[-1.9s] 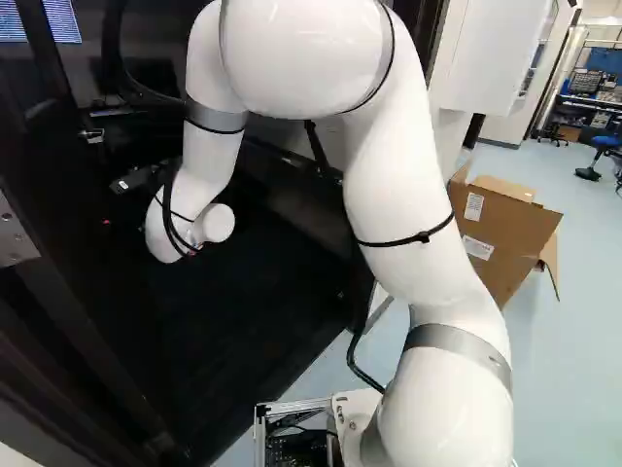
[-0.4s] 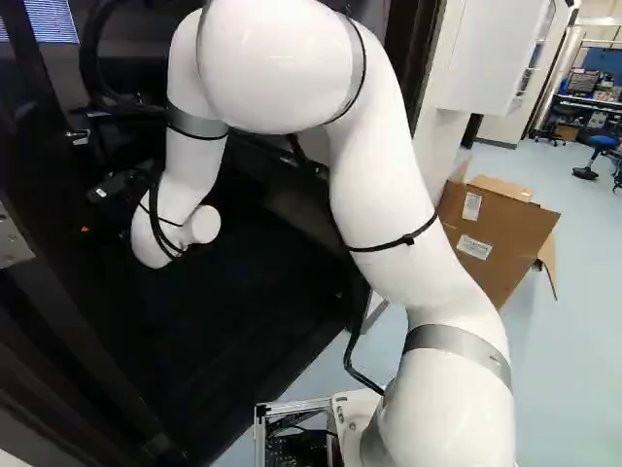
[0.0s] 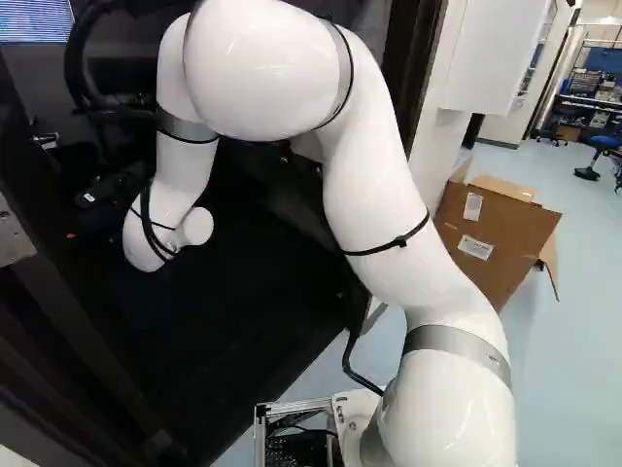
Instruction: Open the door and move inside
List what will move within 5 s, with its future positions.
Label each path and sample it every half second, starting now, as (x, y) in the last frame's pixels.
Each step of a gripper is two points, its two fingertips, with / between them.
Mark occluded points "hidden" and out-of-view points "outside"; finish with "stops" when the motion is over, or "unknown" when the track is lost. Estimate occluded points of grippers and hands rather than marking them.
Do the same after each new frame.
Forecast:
dark door with window and metal handle: (64, 224) (52, 234) (45, 240) stops
robot's right gripper: (72, 234)/(119, 203) (89, 227)/(136, 200) (110, 222)/(156, 198) (132, 219)/(178, 198) (153, 218)/(198, 199) (173, 219)/(218, 201) (191, 220)/(235, 203) (209, 219)/(253, 203) (228, 217)/(270, 203) (246, 214)/(288, 202) (264, 211)/(305, 202)

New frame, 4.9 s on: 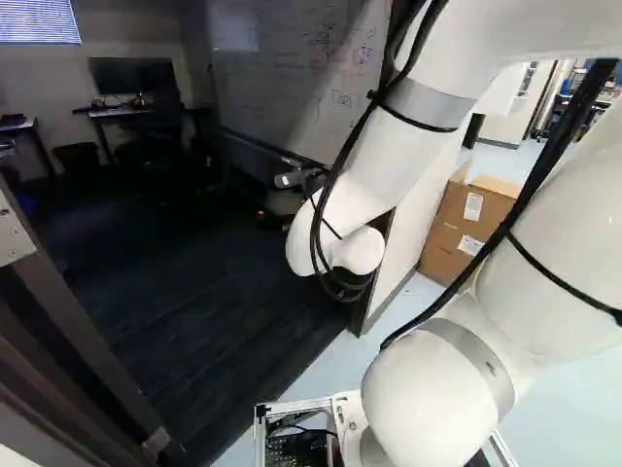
dark door with window and metal handle: (45, 241) (45, 241) (45, 241) (44, 243) (44, 246) (43, 249) (40, 255) (38, 261) (54, 250) (76, 233) (103, 225)
robot's right gripper: (261, 212)/(302, 202) (278, 209)/(318, 201) (294, 206)/(334, 201) stops

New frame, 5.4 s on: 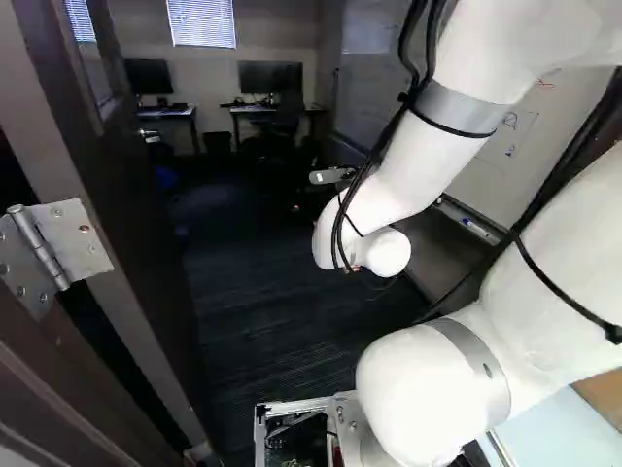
dark door with window and metal handle: (124, 219) (113, 222) (101, 225) (87, 235) (78, 243) (71, 255) (60, 278) (52, 315) (47, 358) (37, 399) (17, 437)

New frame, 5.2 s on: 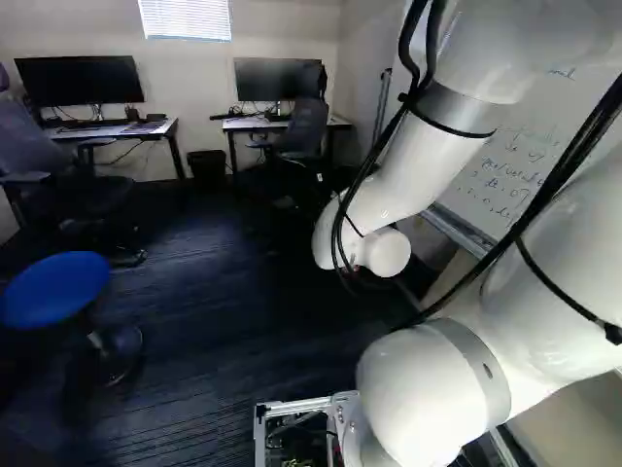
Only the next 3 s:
robot's right gripper: (296, 206)/(337, 201) (296, 206)/(337, 201) (296, 206)/(337, 201) (298, 206)/(338, 201) (309, 208)/(350, 205) (320, 211)/(362, 209) (322, 212)/(364, 210)

